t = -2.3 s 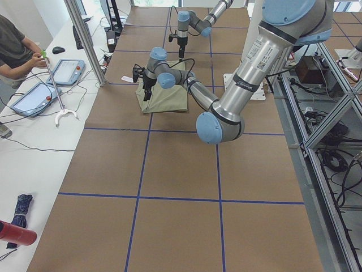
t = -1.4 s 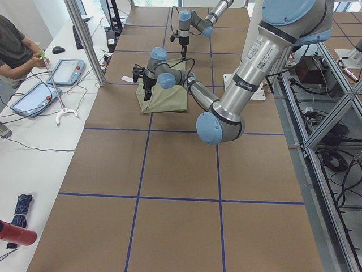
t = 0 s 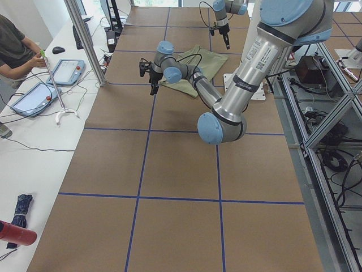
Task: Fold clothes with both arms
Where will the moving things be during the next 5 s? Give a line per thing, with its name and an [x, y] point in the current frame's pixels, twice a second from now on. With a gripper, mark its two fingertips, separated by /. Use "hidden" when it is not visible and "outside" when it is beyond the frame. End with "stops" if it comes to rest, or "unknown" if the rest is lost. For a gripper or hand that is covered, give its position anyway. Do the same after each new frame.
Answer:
olive green shirt: [193, 70] [193, 70] [193, 70] [193, 70] [193, 70] [190, 72] [188, 74] [179, 80] [168, 86] [166, 86] [163, 87]
robot's left gripper: [152, 95]/[150, 84] [159, 94]/[158, 83] [188, 92]/[184, 82] [198, 96]/[194, 87] [197, 98]/[193, 90] [194, 94]/[194, 93] [180, 96]/[180, 96] [153, 98]/[153, 97] [132, 94]/[132, 94] [126, 94]/[126, 89] [126, 94]/[127, 83]
robot's right gripper: [228, 50]/[228, 49] [224, 48]/[223, 44] [204, 42]/[205, 39] [200, 40]/[202, 37] [200, 39]/[202, 37] [200, 39]/[202, 37] [200, 39]/[202, 37] [199, 40]/[201, 38] [199, 40]/[200, 38] [198, 40]/[200, 38] [192, 46]/[194, 44]

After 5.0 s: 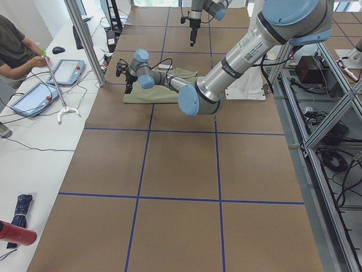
robot's left gripper: [126, 93]/[127, 82] [137, 94]/[138, 82] [149, 89]/[150, 76] [150, 89]/[151, 76] [150, 89]/[151, 77] stops
robot's right gripper: [192, 47]/[194, 44] [184, 58]/[185, 52] [185, 73]/[184, 65] [188, 77]/[186, 69] [192, 78]/[189, 69] [193, 78]/[190, 69] [194, 78]/[191, 69] [194, 77]/[191, 68] [194, 71]/[191, 62] [194, 65]/[190, 57] [186, 67]/[183, 59]

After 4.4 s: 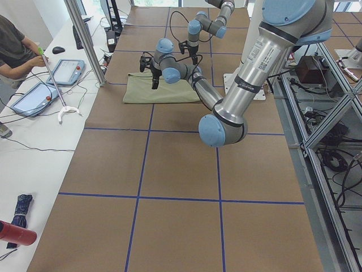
robot's right gripper: [194, 66]/[191, 58] [189, 65]/[185, 57] [184, 72]/[181, 64] [187, 74]/[184, 66] [188, 74]/[185, 66] [188, 74]/[185, 65] [189, 74]/[185, 66] [189, 74]/[186, 66] [190, 75]/[186, 66] [189, 74]/[186, 66] [190, 69]/[187, 61]

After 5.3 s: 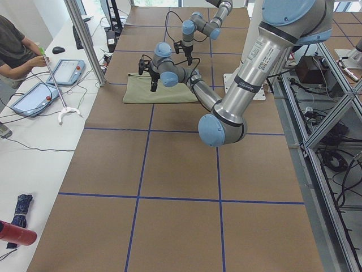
robot's right gripper: [189, 65]/[186, 57] [181, 65]/[179, 57] [175, 73]/[172, 65] [174, 75]/[172, 67] [175, 75]/[172, 67] [174, 74]/[172, 66] [172, 69]/[170, 61] [168, 65]/[166, 57] [156, 71]/[155, 63] [152, 75]/[150, 66] [150, 76]/[148, 68]

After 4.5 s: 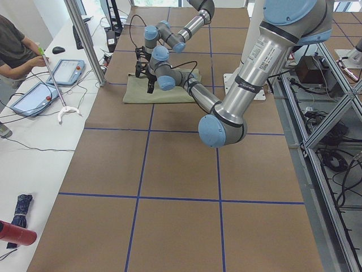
robot's left gripper: [149, 93]/[150, 80] [148, 89]/[149, 77] [148, 89]/[149, 76] [148, 88]/[149, 76] [148, 88]/[149, 75] [145, 86]/[147, 73] stops
robot's right gripper: [152, 75]/[150, 66] [150, 76]/[148, 68] [148, 75]/[147, 66] [146, 71]/[144, 63] [144, 68]/[142, 60] [144, 74]/[142, 65] [146, 77]/[144, 69] [147, 78]/[145, 69] [146, 76]/[144, 68] [144, 73]/[142, 65] [143, 70]/[141, 61]

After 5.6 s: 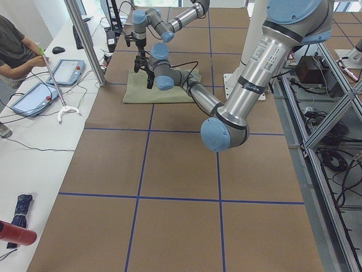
robot's left gripper: [148, 87]/[150, 74] [168, 91]/[166, 77] [194, 95]/[188, 84] [202, 97]/[195, 87] [202, 101]/[195, 91] [202, 101]/[195, 93] [201, 101]/[196, 95] [198, 98]/[198, 97] [199, 94]/[199, 94] stops
robot's right gripper: [143, 63]/[141, 55] [157, 54]/[155, 48] [166, 49]/[165, 44] [167, 49]/[166, 44] [167, 49]/[166, 44] [167, 50]/[166, 44] [167, 50]/[166, 44] [167, 50]/[166, 44] [172, 54]/[173, 48] [185, 61]/[190, 55] [196, 70]/[202, 65]

